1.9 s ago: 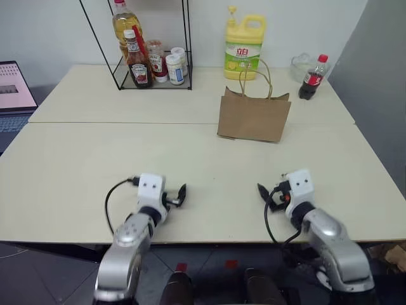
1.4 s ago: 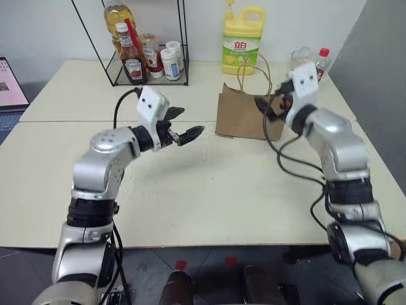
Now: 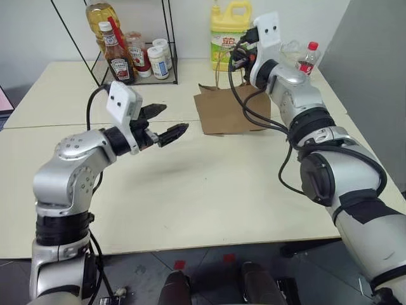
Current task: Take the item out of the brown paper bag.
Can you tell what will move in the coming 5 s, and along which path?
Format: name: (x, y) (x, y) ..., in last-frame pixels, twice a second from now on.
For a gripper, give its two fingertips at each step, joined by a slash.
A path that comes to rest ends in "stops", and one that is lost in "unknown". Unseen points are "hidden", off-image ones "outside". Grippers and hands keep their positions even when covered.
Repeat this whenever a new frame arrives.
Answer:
brown paper bag: (232, 109) (199, 109) (175, 116) (176, 125) (181, 135) (185, 143) (185, 143) (185, 142) (185, 139) (185, 134) (187, 132)
left gripper: (189, 125)/(167, 105) (177, 140)/(153, 125) (170, 143)/(142, 131) (169, 144)/(141, 131) (169, 144)/(143, 130) (168, 143)/(142, 130) (170, 142)/(144, 128) (170, 143)/(145, 130) (170, 144)/(145, 131) stops
right gripper: (229, 53)/(233, 50) (197, 46)/(200, 43) (169, 50)/(173, 47) (166, 64)/(176, 58) (168, 81)/(185, 69) (180, 100)/(204, 79) (172, 100)/(193, 84) (171, 102)/(184, 93) (173, 102)/(179, 96) (173, 102)/(179, 92) (176, 108)/(184, 88)

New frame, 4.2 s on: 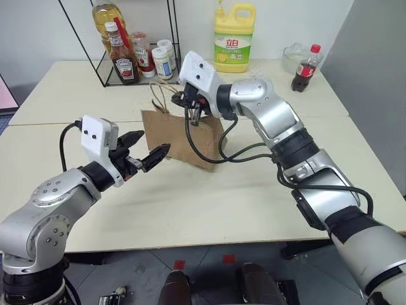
brown paper bag: (183, 135) (185, 133) (188, 132) (191, 130) (193, 129) (191, 135) (194, 147) (197, 157) (201, 166) (203, 169) (203, 166)
left gripper: (171, 144)/(145, 132) (171, 146)/(145, 133) (171, 147)/(146, 134) (158, 124)/(133, 107) (154, 96)/(140, 79) (176, 125)/(179, 105) (179, 153)/(184, 125) (186, 181)/(194, 152) (192, 209)/(204, 179) (202, 212)/(213, 190) (214, 186)/(217, 183)
right gripper: (171, 98)/(176, 94) (174, 104)/(181, 90) (177, 110)/(186, 87) (201, 122)/(215, 96) (227, 134)/(250, 118) (243, 136)/(269, 126) (255, 139)/(279, 130) (250, 159)/(271, 146) (246, 179)/(264, 161) (249, 190)/(265, 170) (253, 201)/(266, 177)

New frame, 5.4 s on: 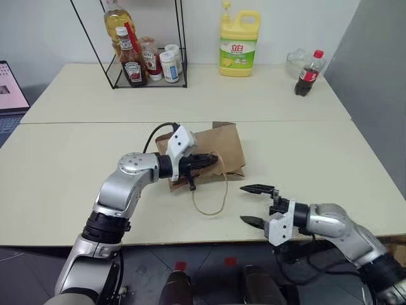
brown paper bag: (202, 157) (204, 156) (206, 154) (208, 152) (209, 151) (210, 150) (212, 149) (214, 147) (214, 144) (214, 142) (210, 137)
orange soda bottle with blue cap: hidden hidden hidden (209, 150) (211, 150) (210, 149) (212, 148) (214, 146) (215, 144) (218, 142) (229, 143)
left gripper: (218, 159)/(218, 157) (218, 159)/(218, 156) (213, 138)/(213, 136) (208, 118)/(207, 115) (207, 106)/(206, 103) (210, 111)/(208, 108) (210, 110)/(209, 107) (209, 109)/(208, 106) (210, 109)/(208, 106) (210, 109)/(209, 107) (202, 109)/(201, 107)
right gripper: (240, 217)/(239, 188) (211, 209)/(210, 193) (211, 210)/(210, 199) (211, 210)/(210, 205) (221, 212)/(220, 205) (216, 197)/(219, 182) (192, 170)/(201, 155) (204, 156)/(219, 133) (207, 158)/(220, 132) (211, 161)/(219, 132) (226, 159)/(236, 131)

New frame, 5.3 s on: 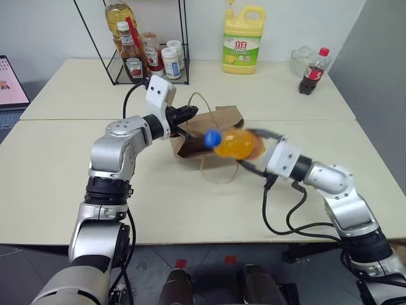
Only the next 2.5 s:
brown paper bag: (208, 133) (208, 133) (208, 134) (205, 132) (200, 127) (199, 125)
orange soda bottle with blue cap: (236, 144) (286, 123) (297, 149) (295, 154) stops
left gripper: (198, 109)/(197, 107) (199, 110)/(197, 108) (200, 112)/(199, 110) (195, 106)/(194, 104) (186, 95)/(185, 92) (183, 88)/(181, 86)
right gripper: (235, 158)/(246, 130) (279, 140)/(298, 116) (297, 161)/(303, 135) (288, 162)/(293, 135) (273, 160)/(285, 134) (271, 157)/(287, 132)

